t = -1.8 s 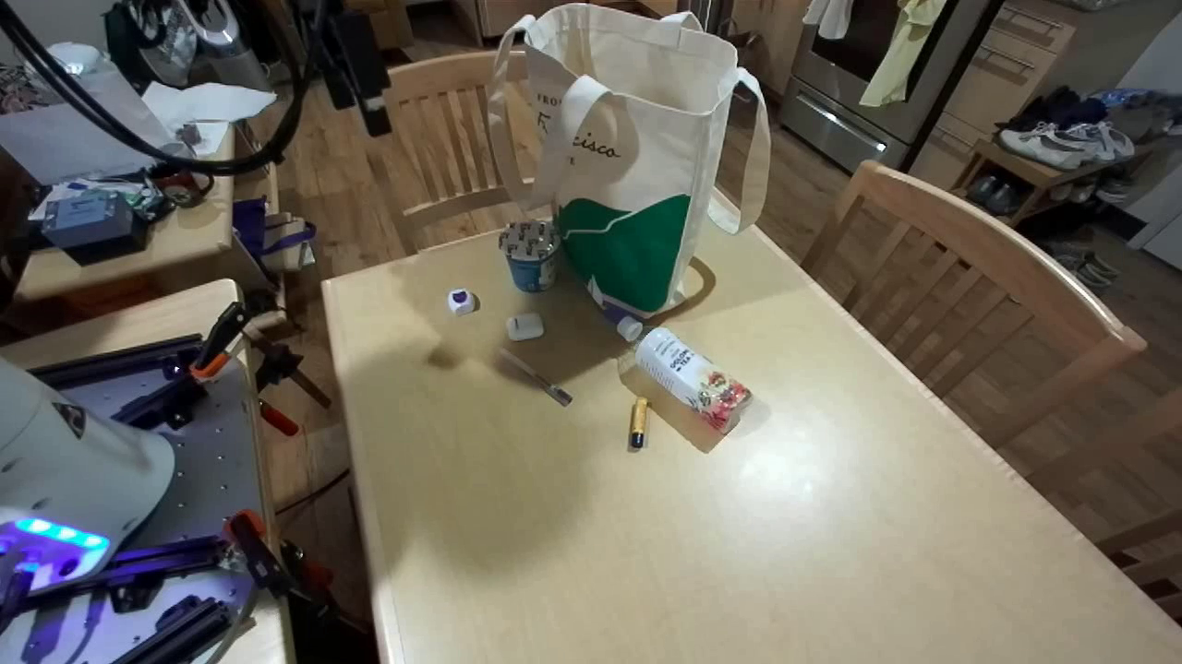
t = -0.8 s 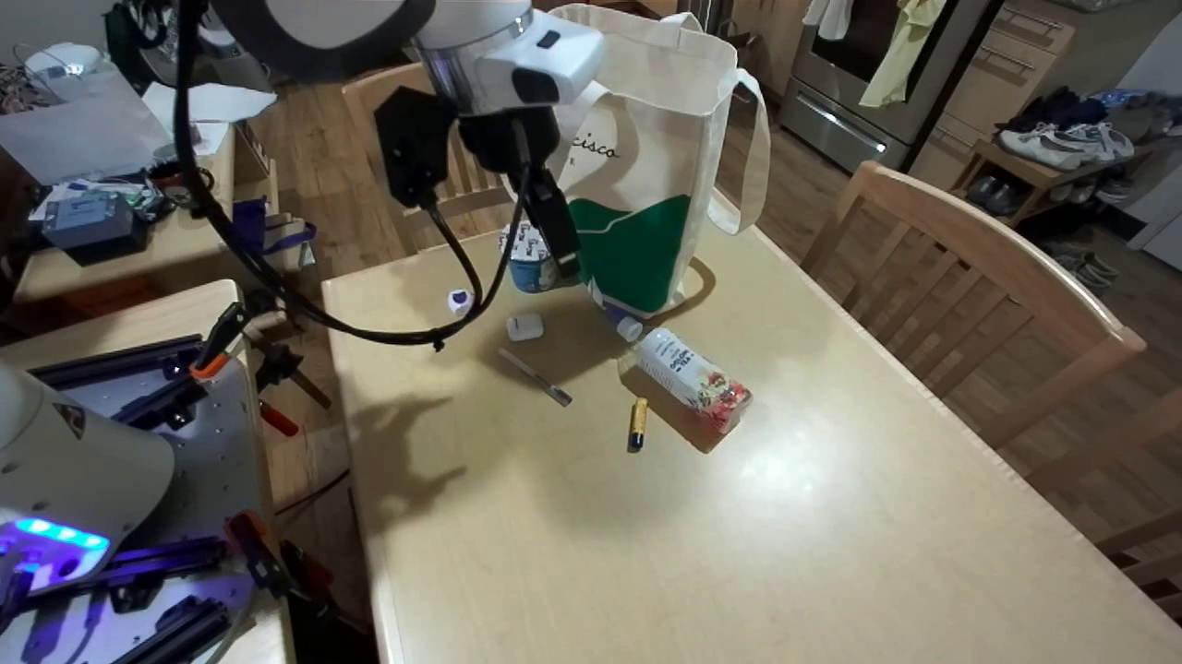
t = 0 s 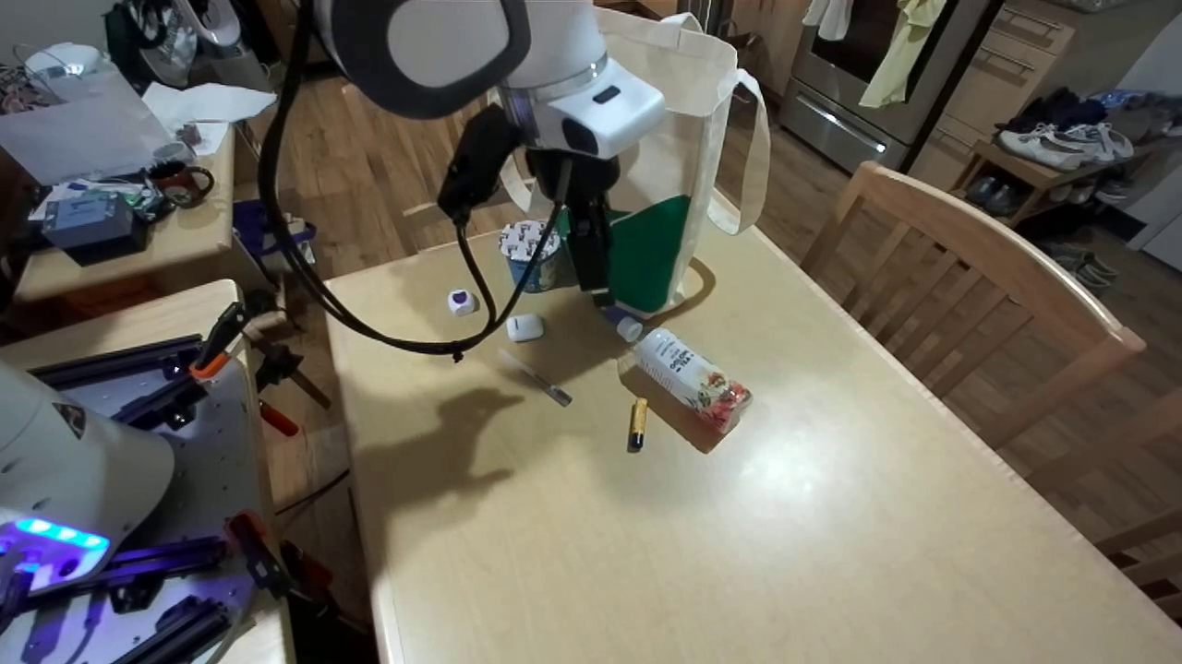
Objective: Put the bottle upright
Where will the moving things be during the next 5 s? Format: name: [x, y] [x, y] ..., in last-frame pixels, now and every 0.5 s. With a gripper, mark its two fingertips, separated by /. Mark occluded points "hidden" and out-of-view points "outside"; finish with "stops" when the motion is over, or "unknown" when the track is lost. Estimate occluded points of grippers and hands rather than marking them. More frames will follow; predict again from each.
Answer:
gripper: [605, 302]/[605, 249] [595, 314]/[618, 266] [606, 315]/[633, 272] [643, 333]/[668, 287] [643, 325]/[668, 279] [611, 330]/[637, 289] [592, 317]/[618, 280] [601, 338]/[632, 301] [629, 333]/[658, 296] [622, 320]/[636, 303] [616, 327]/[639, 297]

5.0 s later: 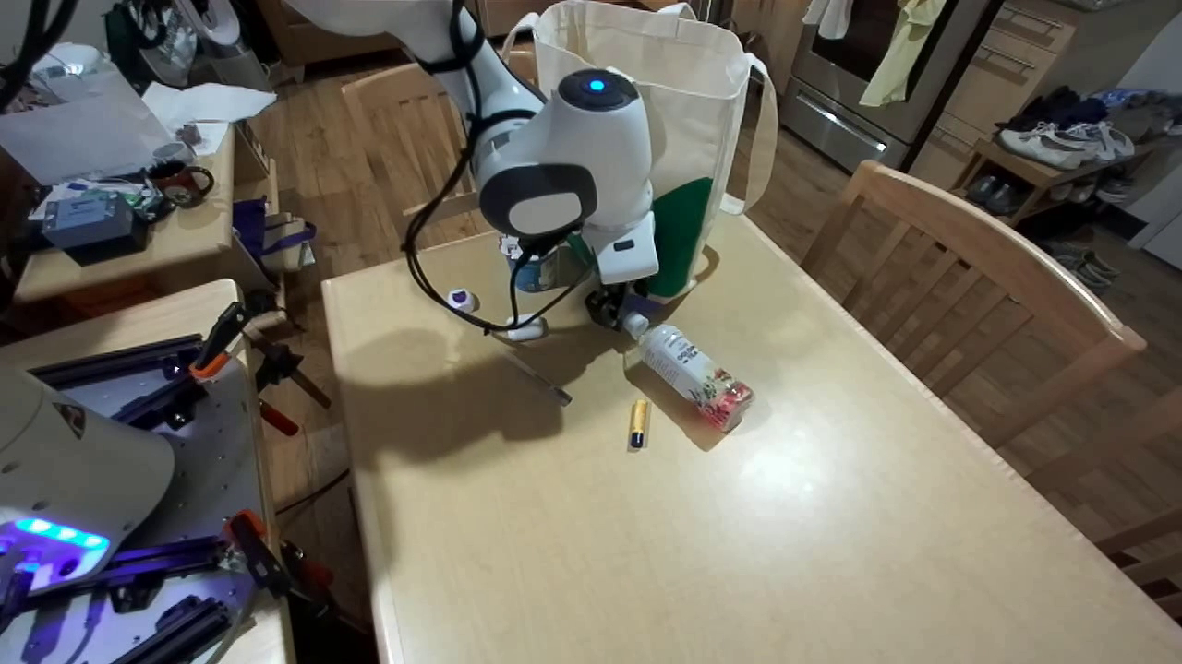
plastic bottle with white and red label: [693, 373] [695, 371] [696, 371] [695, 371] [700, 363] [712, 336] [725, 309] [734, 293] [736, 299] [739, 305] [743, 314]
gripper: [616, 327]/[639, 297] [591, 336]/[621, 297] [598, 343]/[627, 304] [622, 350]/[648, 310] [630, 360]/[650, 331] [640, 345]/[648, 334] [654, 322]/[656, 318] [683, 242]/[684, 237] [666, 218]/[667, 213] [657, 253]/[657, 226] [655, 273]/[656, 230]

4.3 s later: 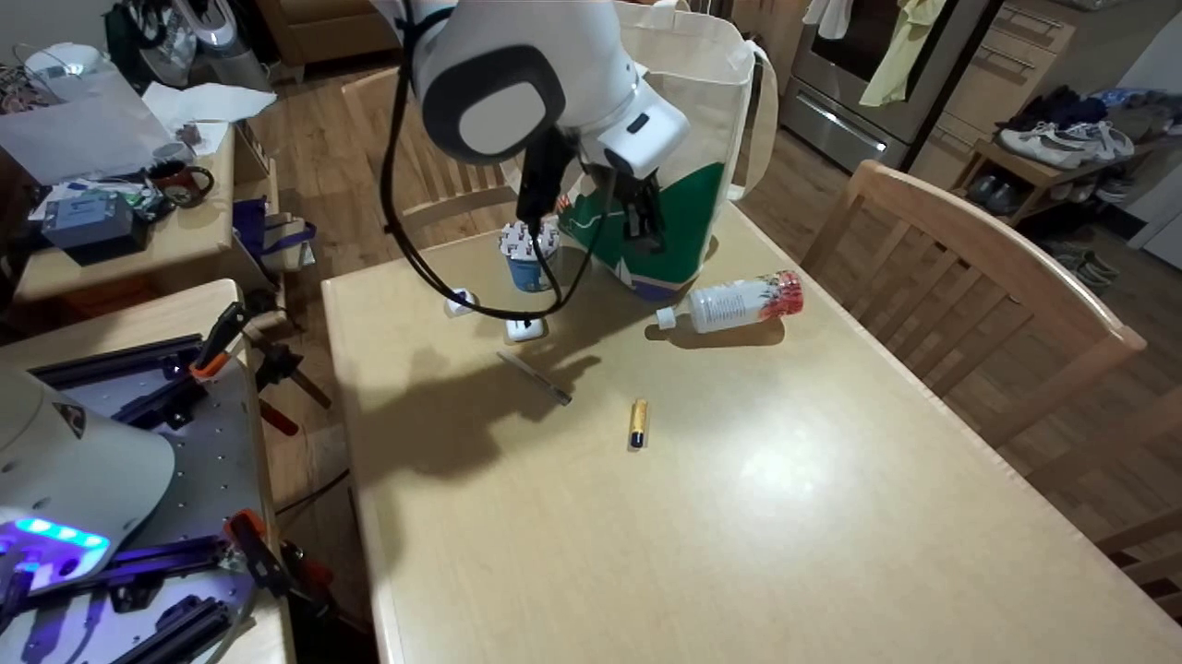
plastic bottle with white and red label: [737, 303] [742, 311] [746, 318] [743, 314] [745, 318] [746, 319] [745, 318] [745, 318] [742, 315] [741, 312] [706, 286]
gripper: [658, 250]/[658, 231] [656, 258]/[656, 223] [656, 316]/[660, 265] [671, 341]/[671, 297] [672, 336]/[670, 293] [681, 321]/[674, 279] [681, 327]/[668, 285] [679, 336]/[666, 295] [668, 339]/[662, 318] [661, 336]/[657, 320] [653, 295]/[650, 280]

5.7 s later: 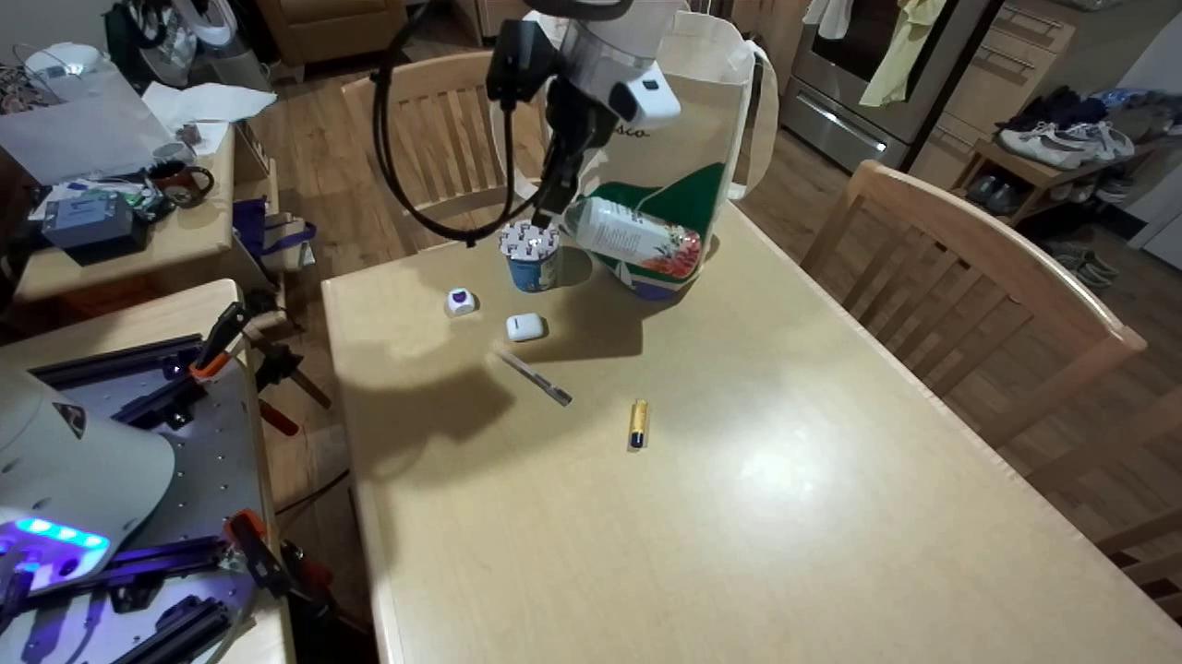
plastic bottle with white and red label: [630, 234] [647, 217] [595, 221] [568, 217] [546, 211] [529, 207] [526, 232] [517, 267] [517, 275] hidden hidden
gripper: [538, 226]/[540, 211] [561, 221]/[560, 206] [512, 205]/[514, 190] [492, 180]/[498, 163] [474, 164]/[484, 149] [452, 136]/[468, 121] [469, 150]/[489, 138] [453, 172]/[478, 163] [456, 162]/[480, 150] [455, 169]/[484, 156] [458, 189]/[488, 178]

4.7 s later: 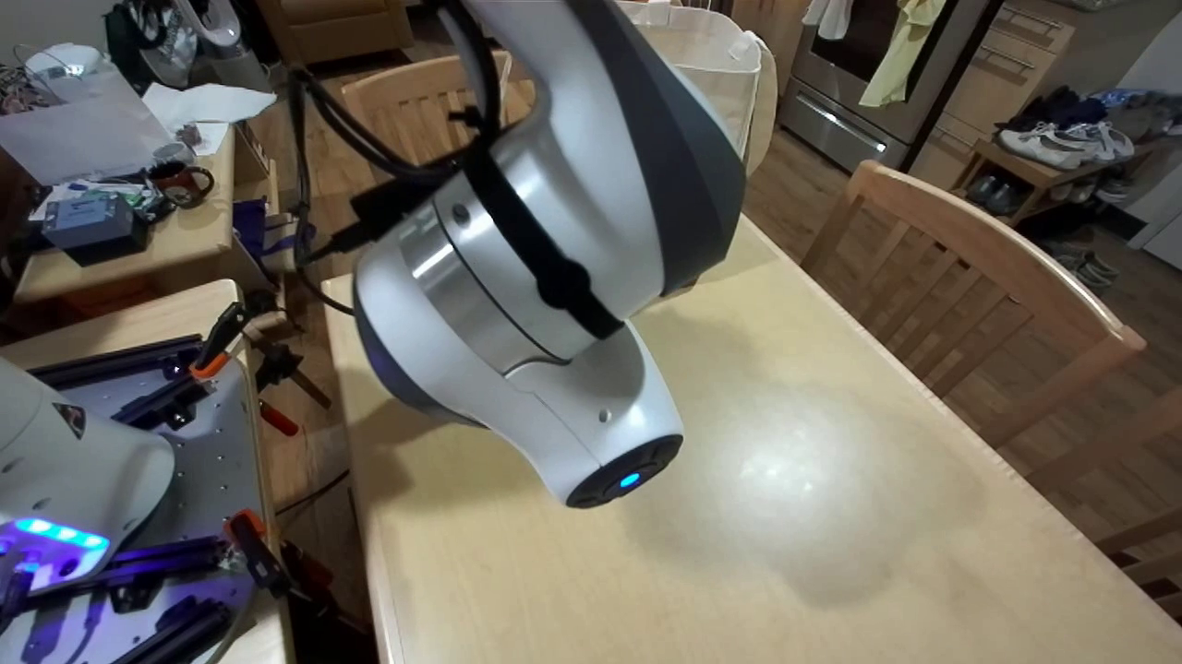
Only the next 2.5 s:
gripper: [456, 173]/[485, 160] [458, 205]/[489, 196] [433, 244]/[465, 241] [420, 275]/[451, 273] [413, 285]/[458, 278] [397, 292]/[477, 275]

